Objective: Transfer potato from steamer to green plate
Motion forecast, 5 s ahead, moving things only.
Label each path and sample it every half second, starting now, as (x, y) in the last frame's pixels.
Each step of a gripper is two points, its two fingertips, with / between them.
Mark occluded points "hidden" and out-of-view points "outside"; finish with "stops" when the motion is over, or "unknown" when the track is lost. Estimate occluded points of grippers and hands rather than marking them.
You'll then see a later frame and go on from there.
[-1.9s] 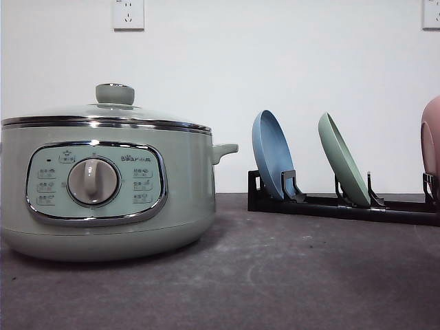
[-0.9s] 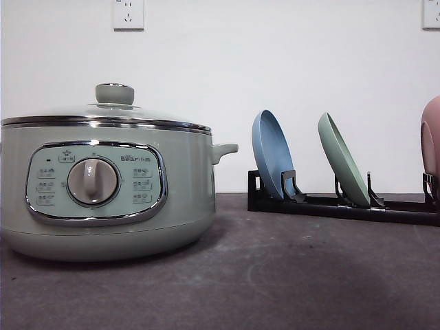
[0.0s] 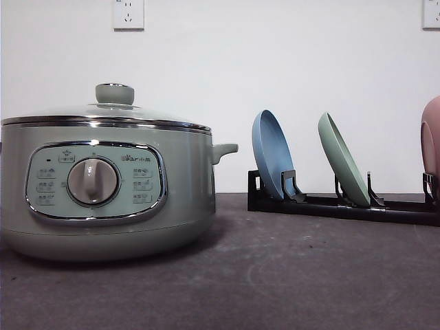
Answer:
green plate: (344, 159) (344, 159) (344, 159) (344, 159) (344, 159) (344, 159) (344, 159) (344, 160) (342, 141) (349, 69) (382, 15)
robot's right gripper: outside outside outside outside (325, 24)/(354, 40) (310, 94)/(337, 105) (306, 130)/(323, 137) (313, 132)/(314, 133) (312, 113)/(312, 114) (318, 21)/(318, 21) outside

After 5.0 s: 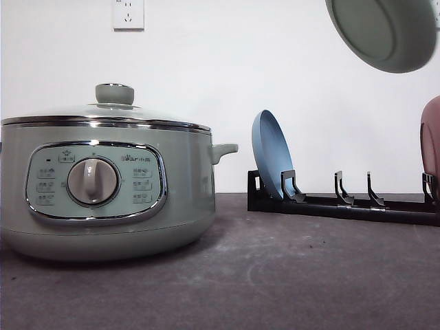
green plate: (382, 15) (375, 61) (353, 161) (354, 232) (345, 270) stops
robot's left gripper: outside outside outside outside outside outside outside outside outside (81, 33)/(118, 11) (107, 103)/(143, 93)
robot's right gripper: outside (334, 48)/(334, 48) (316, 159)/(316, 158) (310, 258)/(310, 258) (285, 324)/(300, 292) (257, 219)/(277, 203) outside outside outside outside outside

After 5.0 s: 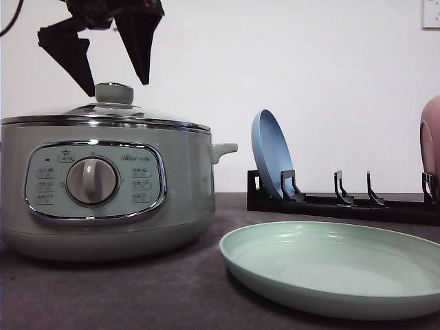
glass steamer lid with knob: (107, 113) (107, 113) (107, 113) (107, 113) (70, 81) (23, 42) (3, 39) (0, 42) stops
robot's left gripper: (107, 103)/(143, 93) (107, 112)/(141, 105) (121, 112)/(133, 110) (125, 110)/(125, 110) (111, 84)/(111, 84) (40, 30)/(40, 30) outside outside outside outside outside
robot's right gripper: outside outside outside outside outside outside outside outside/(199, 3) (114, 50)/(150, 75) (86, 133)/(127, 143) (80, 159)/(123, 166)

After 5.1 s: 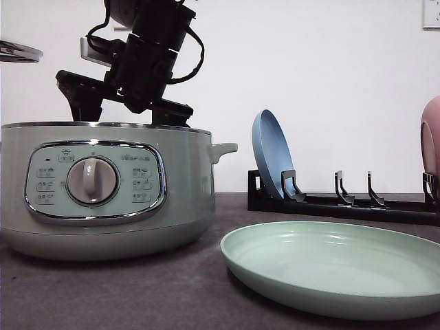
glass steamer lid with knob: (0, 41) (0, 39) (0, 39) (0, 38) (0, 33) (5, 29) (29, 24) (53, 22) (68, 24) (90, 63) (106, 102)
orange-brown potato: hidden hidden hidden (140, 98) (208, 1) (306, 24) (328, 143) (338, 231) (336, 242) stops
robot's left gripper: outside outside outside outside outside (4, 14)/(4, 14) (41, 10)/(41, 10) (62, 5)/(62, 5) (77, 1)/(78, 1) (112, 54)/(112, 54) (126, 91)/(126, 91)
robot's right gripper: (79, 160)/(122, 166) (76, 179)/(120, 184) (92, 187)/(111, 189) (115, 79)/(128, 84) outside (293, 22)/(305, 29) (301, 138)/(314, 141) (308, 239)/(322, 239) (294, 242)/(332, 245) (282, 117)/(316, 129) (303, 70)/(338, 85)

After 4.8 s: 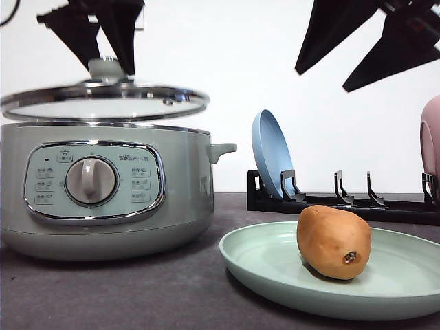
glass steamer lid with knob: (104, 97) (107, 109) (107, 111) stops
robot's left gripper: (123, 84)/(123, 84) (129, 104)/(129, 104) (128, 108)/(128, 108) (113, 112)/(146, 105) (107, 64)/(141, 53) outside outside outside outside outside outside
robot's right gripper: (296, 75)/(331, 90) (305, 72)/(340, 87) (305, 73)/(341, 88) (305, 73)/(341, 88) (301, 70)/(335, 87) (290, 26)/(321, 61) (315, 35)/(325, 50) (315, 40)/(315, 40) stops

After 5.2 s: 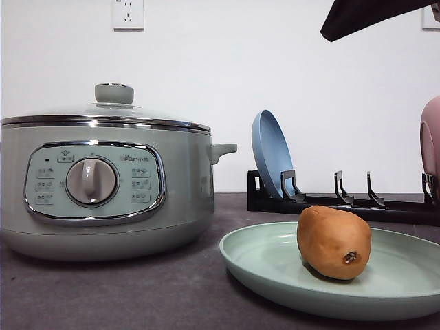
robot's right gripper: (315, 39)/(315, 39) (315, 39)/(315, 39) (315, 39)/(315, 39) (315, 39)/(315, 39) (315, 39)/(315, 39) outside outside outside outside stops

